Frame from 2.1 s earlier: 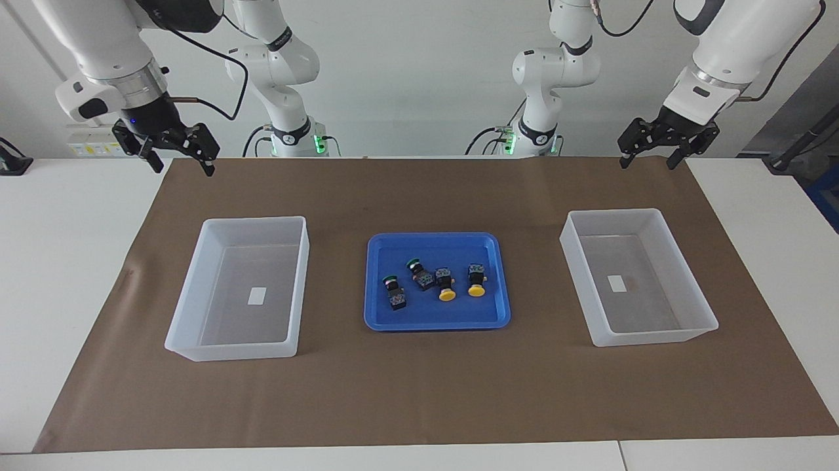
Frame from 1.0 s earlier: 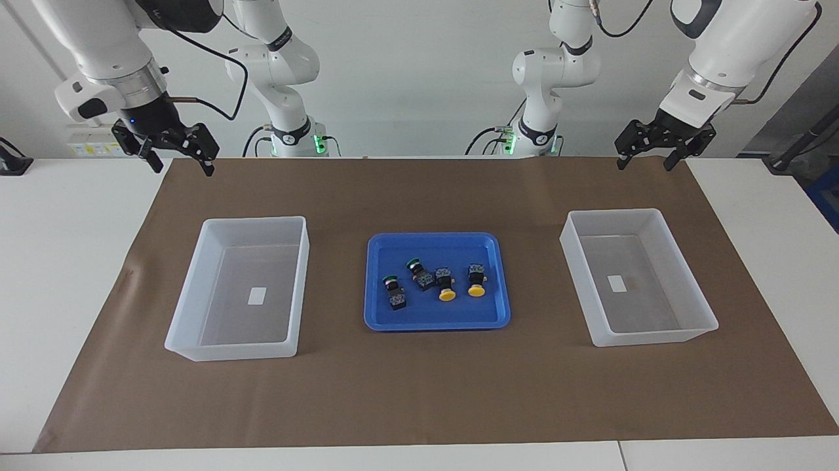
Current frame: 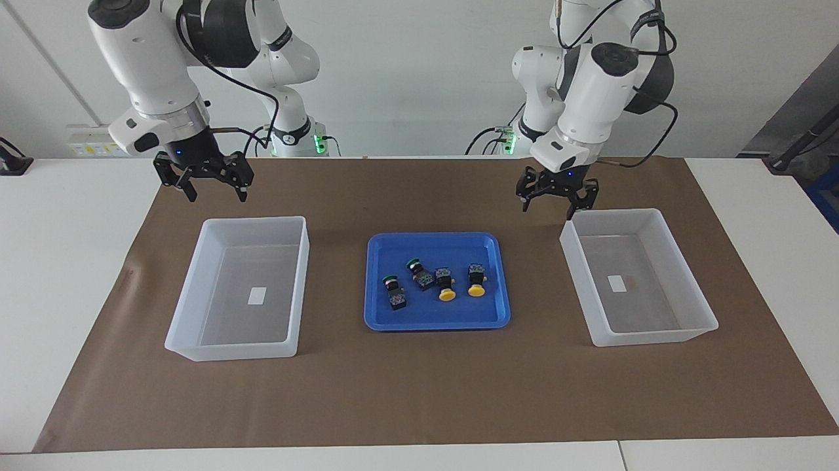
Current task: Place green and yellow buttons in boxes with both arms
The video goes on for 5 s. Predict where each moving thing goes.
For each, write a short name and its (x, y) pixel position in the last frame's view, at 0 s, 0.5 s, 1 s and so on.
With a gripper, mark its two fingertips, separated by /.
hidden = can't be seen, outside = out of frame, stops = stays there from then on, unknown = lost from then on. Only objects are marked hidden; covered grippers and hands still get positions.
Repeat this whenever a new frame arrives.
green button: (395, 292) (395, 292) (395, 292) (395, 292) (395, 292) (397, 291) (401, 289) (401, 281) (327, 283) (243, 295) (231, 300)
yellow button: (476, 280) (476, 280) (476, 280) (473, 280) (470, 280) (496, 274) (570, 276) (628, 288) (638, 305) (639, 319) (635, 321)
robot's left gripper: (528, 209)/(569, 217) (499, 246)/(537, 253) (476, 259)/(512, 265) (460, 274)/(494, 278) (463, 277)/(481, 279) (480, 271)/(496, 273) (573, 275)/(589, 272) (626, 289)/(641, 286) (627, 309)/(643, 306) (631, 321)/(646, 319) (628, 324)/(650, 320)
robot's right gripper: (195, 198)/(242, 199) (248, 248)/(292, 244) (320, 273)/(361, 265) (363, 281)/(401, 271) (383, 291)/(416, 278) (387, 298)/(417, 284) (395, 298)/(410, 290) (390, 281)/(406, 274) (298, 287)/(317, 282) (220, 302)/(238, 295) (236, 309)/(253, 302)

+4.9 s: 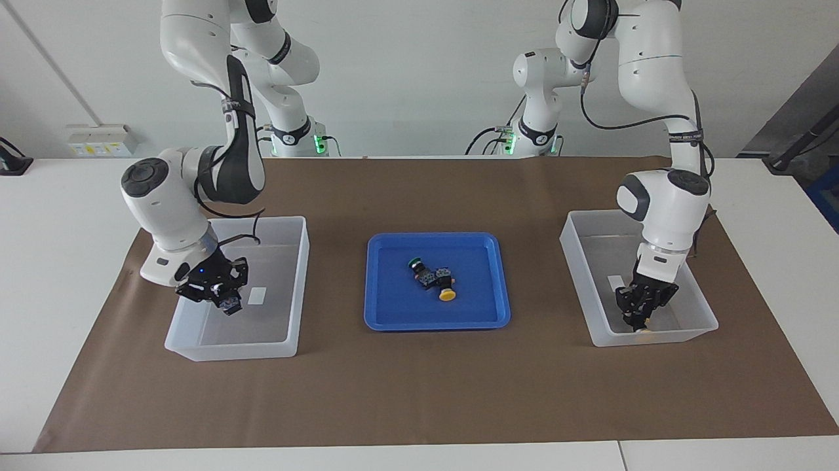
green button: (225, 298) (244, 304) stops
yellow button: (446, 284) (446, 284) (446, 284) (446, 284) (446, 284) (446, 284) (452, 286) (462, 286) (483, 284) (574, 275) (620, 291)
robot's left gripper: (627, 323)/(648, 319) (634, 312)/(662, 307) (591, 276)/(628, 275) (513, 270)/(547, 270) (455, 282)/(486, 283) (431, 278)/(460, 278) (441, 281)/(460, 281) (453, 282)/(470, 281) (517, 269)/(535, 268) (588, 275)/(606, 272) (633, 296)/(649, 291)
robot's right gripper: (233, 307)/(250, 301) (230, 313)/(260, 303) (266, 286)/(307, 268) (335, 268)/(370, 247) (361, 271)/(392, 249) (352, 276)/(383, 253) (353, 275)/(384, 252) (354, 275)/(385, 252) (388, 267)/(421, 249) (417, 269)/(450, 258) (421, 273)/(441, 266)

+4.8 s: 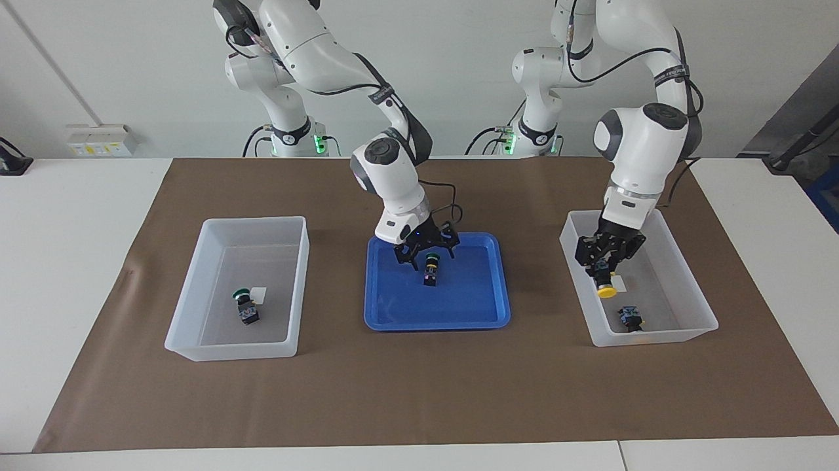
green button: (431, 270) (431, 272) (389, 267) (319, 264) (268, 264) (261, 268) stops
yellow button: (603, 280) (647, 308) (655, 318) stops
robot's left gripper: (626, 287)/(643, 282) (636, 307)/(652, 302) (644, 318)/(660, 313) (645, 318)/(662, 313) (642, 318)/(670, 310) (642, 318)/(676, 311) (618, 304)/(655, 301) (600, 254)/(639, 254) (619, 208)/(660, 208) (653, 188)/(699, 188) (635, 177)/(678, 178)
robot's right gripper: (417, 273)/(444, 263) (426, 275)/(438, 271) (376, 262)/(390, 259) (276, 261)/(290, 257) (251, 268)/(264, 262) (249, 270)/(269, 262) (238, 272)/(278, 261) (218, 244)/(263, 243) (181, 207)/(230, 210) (150, 175)/(200, 181) (152, 162)/(201, 169)

